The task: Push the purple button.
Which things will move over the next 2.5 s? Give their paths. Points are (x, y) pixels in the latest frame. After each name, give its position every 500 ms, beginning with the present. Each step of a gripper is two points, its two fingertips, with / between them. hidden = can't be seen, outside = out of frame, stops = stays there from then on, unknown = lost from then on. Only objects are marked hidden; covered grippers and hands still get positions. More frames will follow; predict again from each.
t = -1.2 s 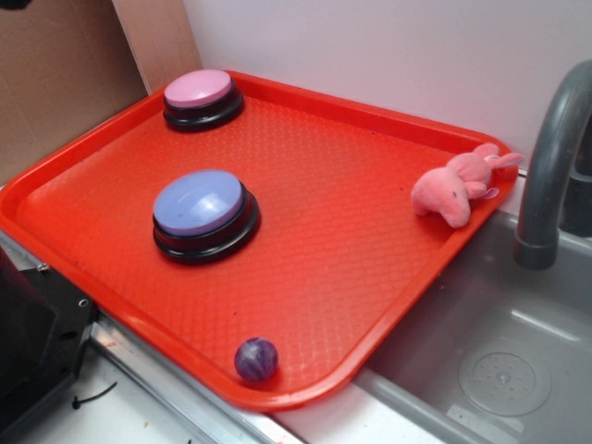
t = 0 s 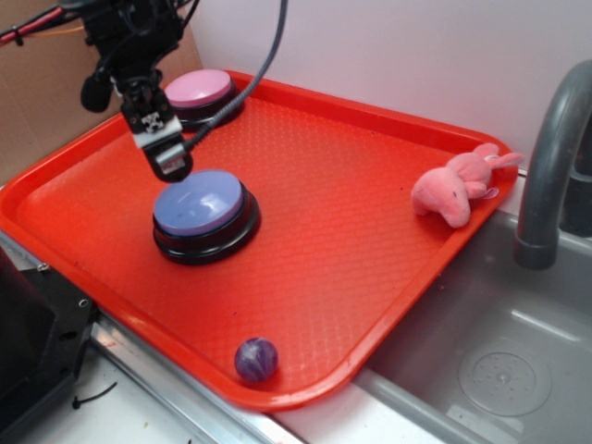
robot's right gripper: (169, 122)/(189, 160) (184, 167)/(202, 204) (187, 162)/(209, 199) (177, 122)/(202, 158) (175, 118)/(200, 153) (160, 94)/(186, 125)

